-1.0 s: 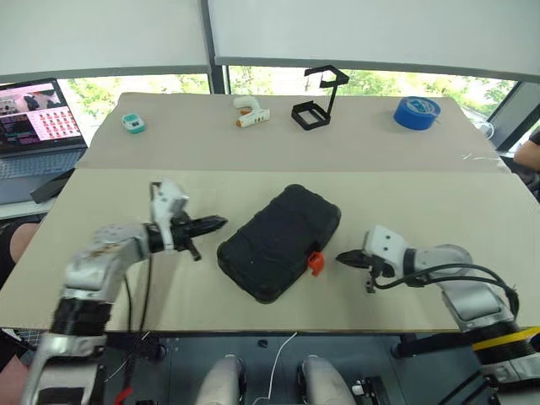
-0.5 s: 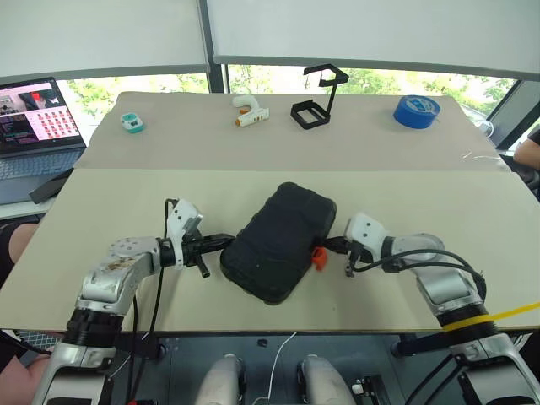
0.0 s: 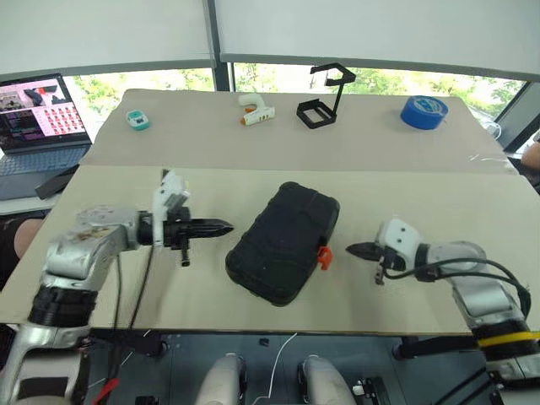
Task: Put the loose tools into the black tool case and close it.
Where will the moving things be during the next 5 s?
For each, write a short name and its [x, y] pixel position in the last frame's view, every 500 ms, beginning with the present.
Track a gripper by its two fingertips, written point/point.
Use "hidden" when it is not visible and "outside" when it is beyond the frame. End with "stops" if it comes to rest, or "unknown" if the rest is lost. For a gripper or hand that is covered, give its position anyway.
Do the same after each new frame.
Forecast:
left gripper: [233, 226]/[233, 229] [271, 224]/[271, 227] [282, 224]/[282, 227] [283, 224]/[283, 228] [285, 225]/[285, 229] [286, 225]/[286, 229] [286, 225]/[286, 229] [289, 226]/[289, 230] stops
right gripper: [346, 248]/[346, 251] [325, 259]/[325, 263] [320, 262]/[320, 265] [323, 260]/[323, 262] [321, 263]/[321, 265] [323, 261]/[323, 263] [322, 256]/[322, 258] [335, 251]/[335, 253] [326, 246]/[326, 249] [325, 249]/[325, 251] [326, 254]/[326, 256]

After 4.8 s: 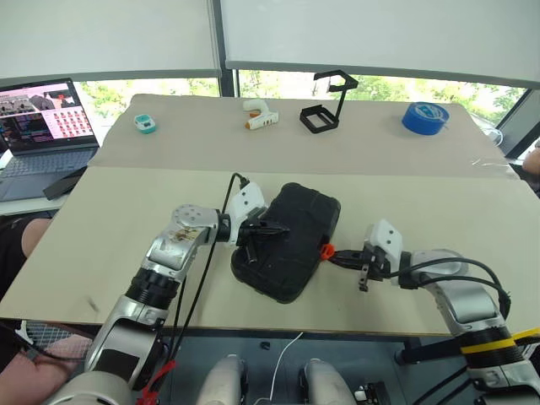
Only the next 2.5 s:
left gripper: [289, 229]/[289, 231] [288, 229]/[288, 232] [286, 229]/[286, 232] [284, 229]/[284, 232] [283, 230]/[283, 233] [170, 240]/[191, 266]
right gripper: [327, 256]/[327, 258] [325, 251]/[325, 254] [323, 250]/[323, 253] [320, 253]/[320, 255] [317, 255]/[317, 257] [381, 242]/[370, 273]

